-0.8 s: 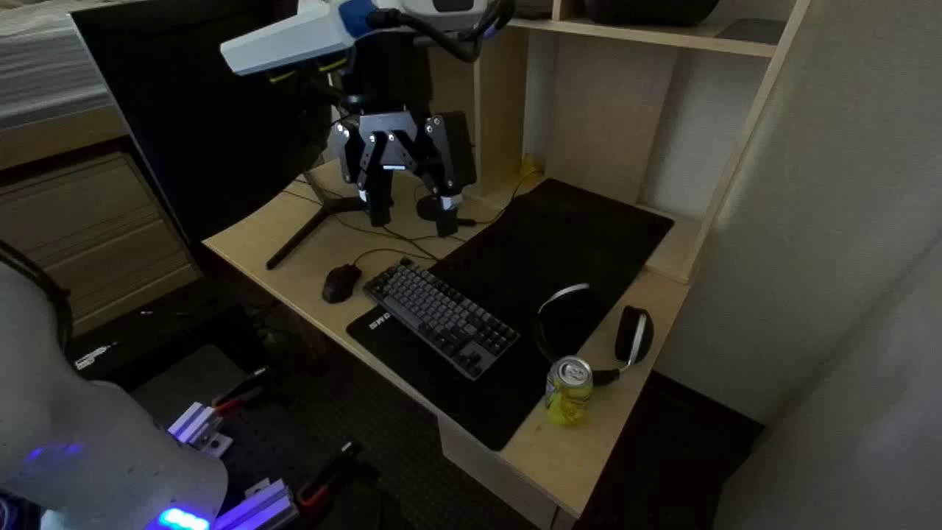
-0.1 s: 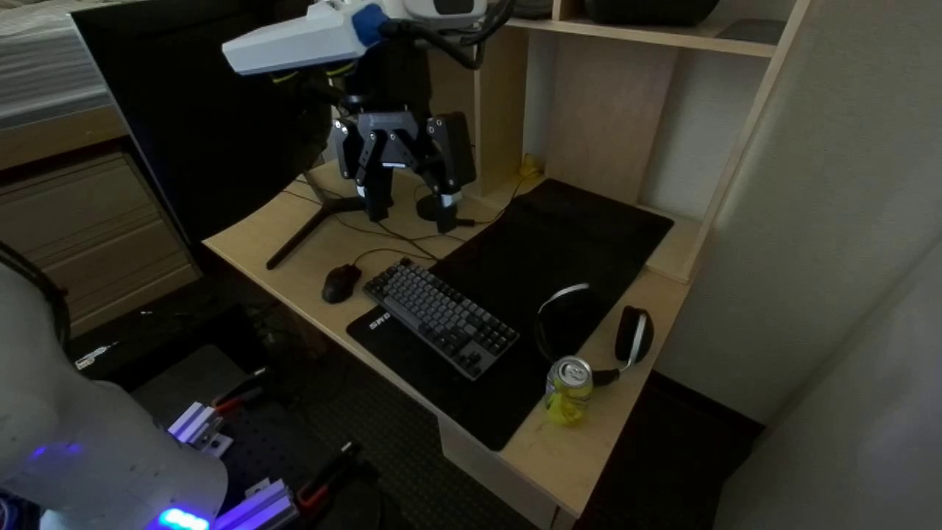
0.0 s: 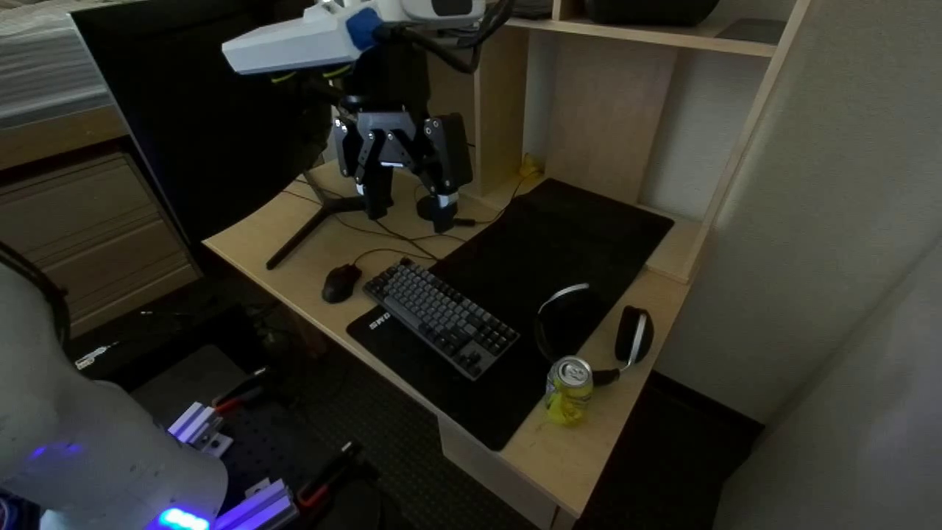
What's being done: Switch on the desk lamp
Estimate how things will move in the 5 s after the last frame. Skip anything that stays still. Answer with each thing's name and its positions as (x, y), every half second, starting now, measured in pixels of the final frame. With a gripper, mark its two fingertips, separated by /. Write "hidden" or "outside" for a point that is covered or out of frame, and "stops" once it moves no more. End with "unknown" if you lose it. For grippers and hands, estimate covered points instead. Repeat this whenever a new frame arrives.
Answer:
robot gripper: (377, 218)/(443, 231) (340, 186)/(395, 210) (336, 167)/(375, 194) (349, 156)/(371, 180) (358, 146)/(367, 169) (369, 154)/(367, 176) (386, 154)/(371, 173) (387, 153)/(368, 171) (409, 147)/(386, 162) (441, 158)/(416, 175) (460, 170)/(435, 186)

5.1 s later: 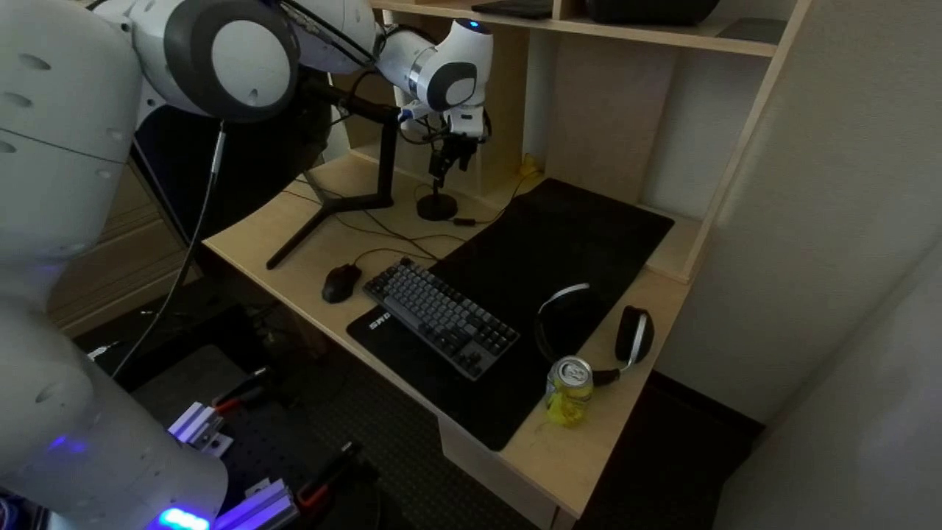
robot gripper: (464, 171)/(439, 187) (461, 187)/(440, 204) (462, 197)/(444, 213) (464, 206)/(447, 222) (463, 215)/(448, 230) (462, 220)/(451, 235) (462, 221)/(453, 237) (462, 222)/(457, 232) (462, 221)/(459, 227) stops

